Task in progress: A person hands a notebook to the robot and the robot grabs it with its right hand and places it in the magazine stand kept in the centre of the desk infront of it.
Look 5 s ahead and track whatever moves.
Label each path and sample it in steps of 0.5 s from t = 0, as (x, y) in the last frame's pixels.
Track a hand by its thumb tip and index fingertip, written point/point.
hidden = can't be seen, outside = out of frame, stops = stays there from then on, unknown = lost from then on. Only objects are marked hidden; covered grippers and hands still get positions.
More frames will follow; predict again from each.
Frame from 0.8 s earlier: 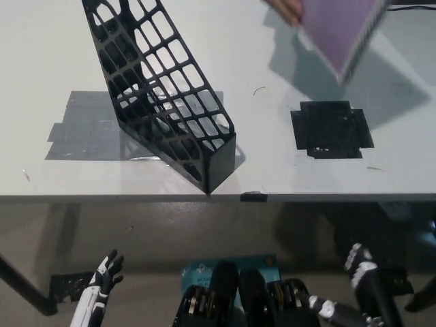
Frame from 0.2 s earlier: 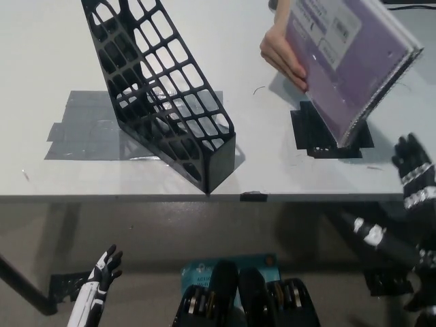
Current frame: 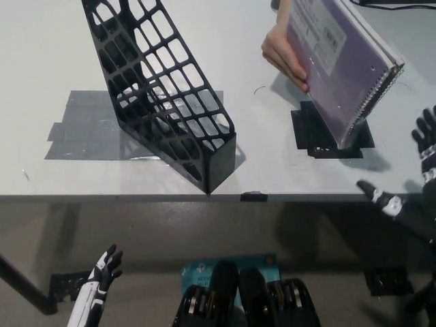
purple spiral notebook: (339, 58) (352, 59) (358, 59) (351, 59) (343, 57) (326, 61) (309, 63) (310, 41) (310, 7) (266, 7) (221, 14)
left robot hand: (121, 272)/(114, 245) (122, 268)/(114, 242) (121, 268)/(114, 242) (120, 267)/(113, 240) (119, 266)/(112, 238) (120, 262)/(112, 234) (121, 258)/(113, 231) (121, 258)/(114, 230) (122, 256)/(114, 228) stops
right robot hand: (358, 183)/(435, 108) (363, 144)/(435, 78) (333, 115)/(406, 37) (315, 83)/(386, 6) (308, 79)/(377, 1) (301, 73)/(357, 23) (298, 65)/(343, 38) (330, 32)/(367, 20) (355, 0)/(382, 0) (310, 0)/(339, 0) (252, 0)/(287, 0)
human hand: (317, 61)/(306, 78) (326, 64)/(315, 81) (331, 65)/(320, 82) (325, 63)/(313, 80) (316, 60)/(305, 77) (303, 63)/(293, 83) (293, 65)/(283, 87) outside outside outside outside

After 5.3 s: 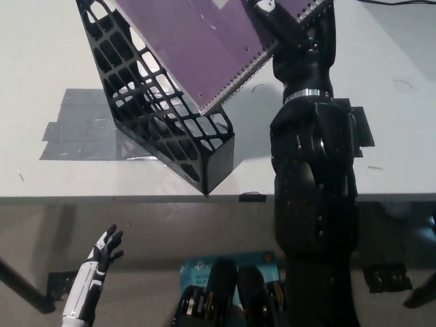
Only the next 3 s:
purple spiral notebook: (208, 14) (194, 16) (178, 36) (165, 77) (162, 87) stops
left robot hand: (123, 252)/(115, 225) (125, 249)/(116, 221) (126, 242)/(118, 214) (127, 237)/(117, 209) (127, 231)/(117, 203) (125, 227)/(117, 200) (130, 249)/(124, 220)
right robot hand: (238, 0)/(274, 0) (219, 0)/(253, 0) (177, 2)/(221, 0) (162, 10)/(225, 0) (158, 0)/(237, 0) (281, 0)/(375, 0) (334, 166)/(424, 64)

